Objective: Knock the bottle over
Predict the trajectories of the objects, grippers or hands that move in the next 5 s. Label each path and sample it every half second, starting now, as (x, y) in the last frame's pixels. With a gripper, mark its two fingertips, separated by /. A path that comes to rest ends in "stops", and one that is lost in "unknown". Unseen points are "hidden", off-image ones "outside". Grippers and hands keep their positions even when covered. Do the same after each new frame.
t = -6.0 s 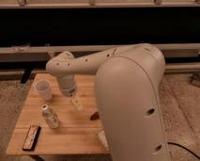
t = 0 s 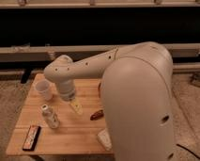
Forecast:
robot gripper: (79, 115)/(82, 112) (79, 115)/(81, 113) (78, 115)/(80, 113) (77, 115)/(79, 113) (76, 116)/(78, 113) (75, 116)/(77, 113) (74, 116)/(76, 113) (73, 116)/(75, 114) (72, 116)/(75, 114) (71, 116)/(74, 114) (71, 117)/(73, 114)

